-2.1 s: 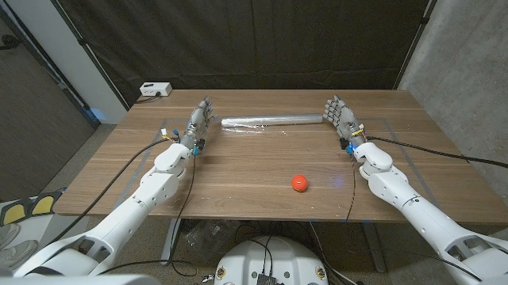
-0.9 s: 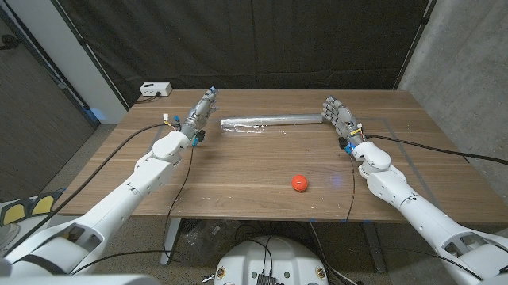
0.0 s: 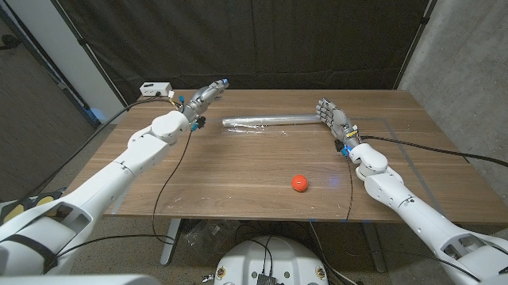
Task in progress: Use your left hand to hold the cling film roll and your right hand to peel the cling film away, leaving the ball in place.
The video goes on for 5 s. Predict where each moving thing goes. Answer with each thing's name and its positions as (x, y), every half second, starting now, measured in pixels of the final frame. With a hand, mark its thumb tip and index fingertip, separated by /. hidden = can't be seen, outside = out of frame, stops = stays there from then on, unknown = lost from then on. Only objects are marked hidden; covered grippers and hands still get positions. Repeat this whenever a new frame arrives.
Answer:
left robot hand: (220, 98)/(226, 81) (223, 94)/(233, 81) (224, 93)/(237, 83) (225, 93)/(241, 86) (228, 88)/(244, 88) (233, 87)/(249, 91) (237, 88)/(254, 96) (241, 90)/(257, 103) (245, 97)/(260, 112) (248, 104)/(261, 116) (251, 108)/(264, 120)

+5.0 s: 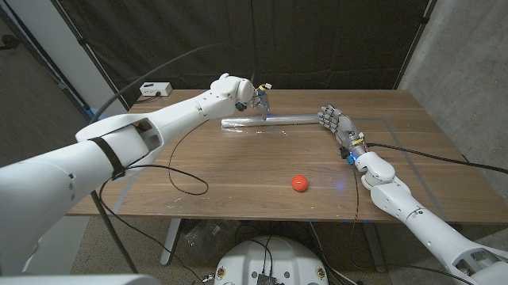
cling film roll: (272, 120) (272, 120) (272, 121) (272, 122) (272, 121) (272, 119) (274, 117) (278, 108) (282, 98) (286, 89) (288, 81)
left robot hand: (251, 108)/(264, 120) (254, 112)/(267, 123) (256, 115)/(269, 125) (258, 117)/(270, 126) (259, 117)/(272, 126) (262, 116)/(274, 125) (265, 114)/(275, 123) (274, 106)/(278, 110) (282, 98)/(281, 97) (287, 90)/(284, 88) (287, 83)/(288, 87)
right robot hand: (320, 120)/(328, 105) (320, 120)/(328, 105) (319, 120)/(327, 104) (318, 119)/(326, 103) (317, 119)/(325, 103) (316, 118)/(325, 102) (315, 116)/(324, 100) (315, 115)/(323, 99) stops

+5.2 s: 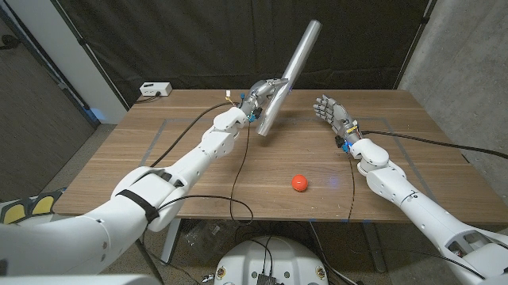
cling film roll: (289, 78) (287, 74) (286, 77) (288, 77) (289, 76) (291, 73) (293, 72) (286, 72) (279, 71) (276, 71) (273, 70)
left robot hand: (287, 80)/(290, 86) (283, 75)/(292, 84) (282, 75)/(294, 82) (284, 74)/(297, 80) (284, 70)/(299, 76) (284, 67)/(300, 70) (285, 65)/(300, 67) (286, 63)/(298, 66) (285, 60)/(294, 64) (282, 61)/(292, 66) (278, 60)/(290, 67)
right robot hand: (316, 112)/(321, 96) (315, 112)/(321, 94) (315, 110)/(321, 93) (315, 110)/(320, 92) (315, 109)/(320, 91) (316, 108)/(320, 90) (316, 108)/(320, 91) (315, 107)/(318, 91) (314, 105)/(317, 89) (315, 98)/(314, 84) (312, 93)/(306, 81)

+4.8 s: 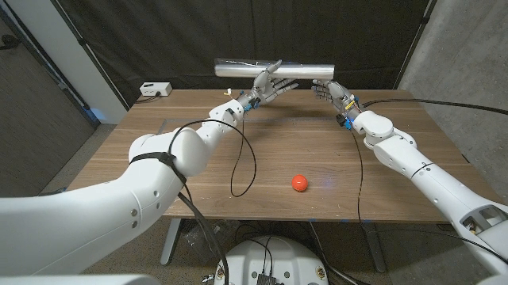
cling film roll: (275, 70) (271, 69) (270, 67) (268, 66) (268, 69) (269, 72) (271, 76) (273, 80) (279, 83) (288, 86) (296, 89)
left robot hand: (280, 61)/(291, 67) (276, 58)/(288, 67) (275, 57)/(288, 65) (272, 56)/(286, 63) (271, 59)/(284, 65) (275, 64)/(286, 70) (279, 70)/(288, 76) (283, 75)/(290, 81) (291, 80)/(294, 85) (300, 84)/(300, 89) (308, 88)/(305, 92)
right robot hand: (316, 95)/(313, 81) (308, 91)/(298, 81) (311, 103)/(313, 96) (337, 116)/(344, 108) (351, 120)/(356, 110) (357, 103)/(364, 91) (362, 77)/(373, 67) (368, 52)/(382, 43) (354, 41)/(368, 36) (333, 35)/(345, 36) (313, 31)/(322, 37)

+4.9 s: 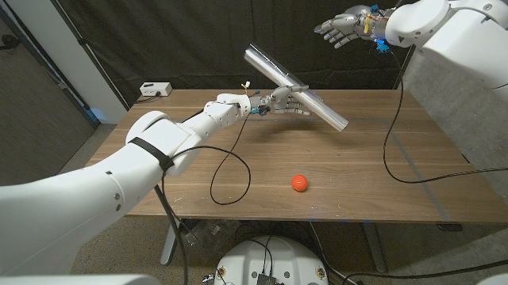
cling film roll: (295, 89) (300, 92) (304, 96) (305, 97) (305, 96) (304, 96) (301, 93) (300, 93) (300, 93) (298, 94) (295, 91)
left robot hand: (307, 87)/(304, 92) (312, 91)/(309, 96) (316, 94)/(314, 100) (318, 95)/(316, 101) (317, 94)/(315, 100) (316, 93)/(314, 100) (312, 91)/(311, 97) (307, 90)/(309, 96) (304, 90)/(308, 96) (302, 90)/(307, 96) (298, 91)/(305, 96)
right robot hand: (315, 30)/(325, 36) (300, 35)/(308, 40) (284, 41)/(292, 44) (276, 48)/(284, 50) (273, 56)/(282, 56) (271, 65)/(279, 63) (274, 70)/(284, 68) (278, 73)/(285, 72) (281, 71)/(289, 72) (282, 65)/(289, 67) (281, 55)/(288, 58)

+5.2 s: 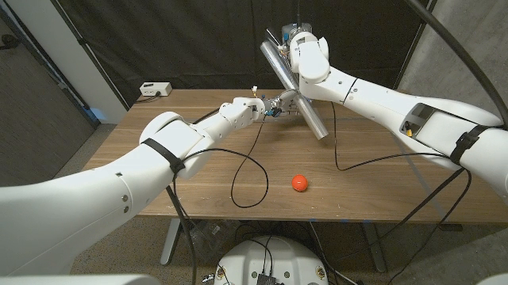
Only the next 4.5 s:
cling film roll: (294, 89) (291, 88) (289, 88) (289, 86) (291, 86) (293, 86) (296, 85) (301, 84) (305, 84) (311, 81)
right robot hand: (280, 51)/(287, 54) (276, 45)/(283, 46) (273, 40)/(280, 40) (272, 35)/(279, 33) (276, 28)/(283, 25) (280, 21)/(287, 18) (284, 14)/(292, 11) (290, 8)/(301, 3) (295, 4)/(306, 0) (296, 2)/(306, 0)

